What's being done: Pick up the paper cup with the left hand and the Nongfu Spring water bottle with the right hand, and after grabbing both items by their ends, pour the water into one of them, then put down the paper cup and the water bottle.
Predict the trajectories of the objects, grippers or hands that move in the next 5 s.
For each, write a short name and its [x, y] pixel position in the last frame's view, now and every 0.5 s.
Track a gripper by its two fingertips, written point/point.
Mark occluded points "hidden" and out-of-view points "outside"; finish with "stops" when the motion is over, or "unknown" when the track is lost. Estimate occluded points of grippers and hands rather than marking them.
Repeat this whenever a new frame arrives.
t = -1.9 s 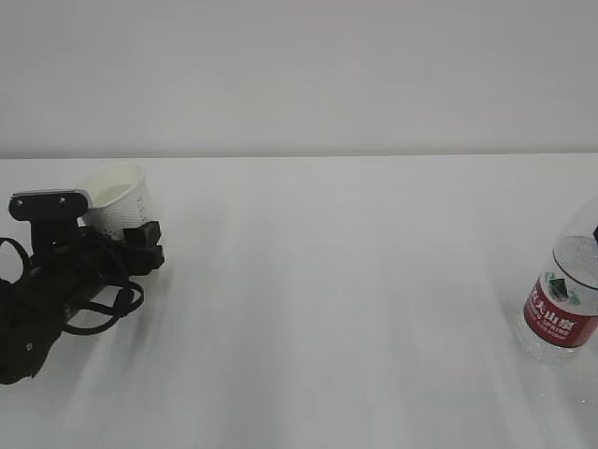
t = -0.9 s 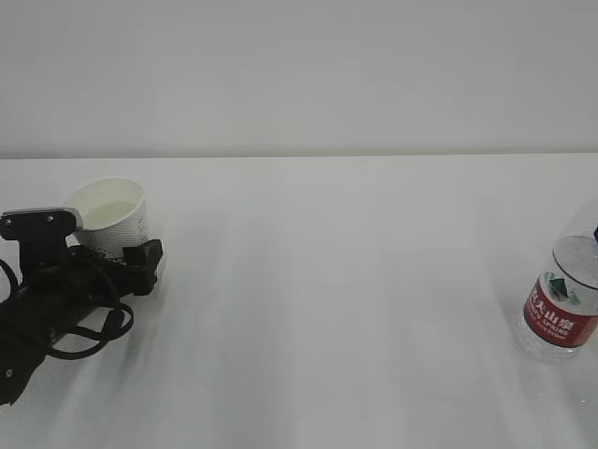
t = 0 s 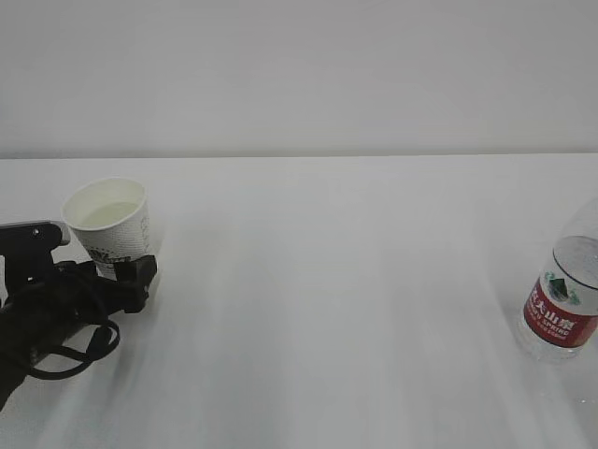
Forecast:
robot's left gripper: [98, 262]/[149, 256] [103, 268]/[153, 265] [89, 272]/[139, 270] [95, 252]/[143, 252] [92, 235]/[139, 236] [82, 206]/[128, 205] [68, 174]/[115, 172] [48, 88]/[97, 82] [24, 53]/[75, 45] outside/[17, 3] outside
robot's right gripper: outside outside outside [587, 227]/outside outside outside outside outside outside outside outside

